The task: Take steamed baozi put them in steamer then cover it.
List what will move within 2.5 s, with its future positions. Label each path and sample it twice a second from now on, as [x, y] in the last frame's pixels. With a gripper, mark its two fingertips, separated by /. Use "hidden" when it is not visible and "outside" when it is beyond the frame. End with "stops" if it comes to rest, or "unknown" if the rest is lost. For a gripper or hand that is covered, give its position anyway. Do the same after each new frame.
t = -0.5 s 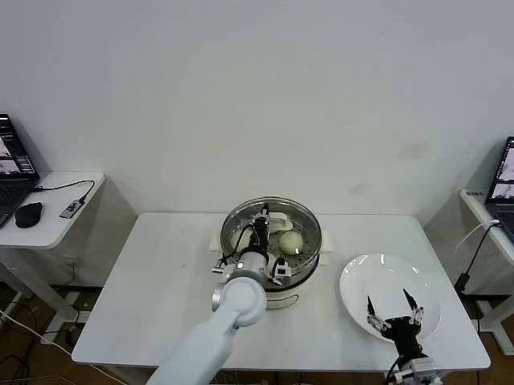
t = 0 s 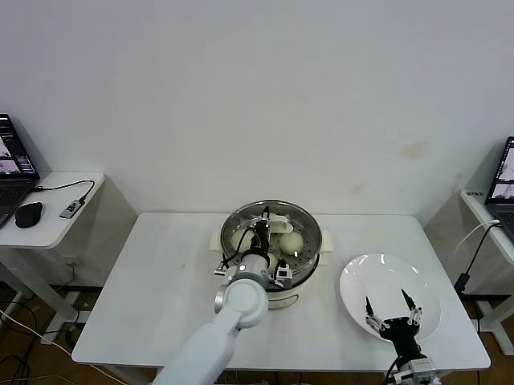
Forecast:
robot's left gripper: [270, 205]/[270, 207] [270, 207]/[271, 210] [267, 204]/[269, 219] [233, 218]/[251, 242] [166, 260]/[204, 269] [143, 302]/[181, 302]
robot's right gripper: [402, 290]/[368, 296] [401, 291]/[367, 297] [400, 291]/[366, 297] [399, 291]/[365, 298] [388, 296]/[354, 304] [385, 309]/[352, 318]

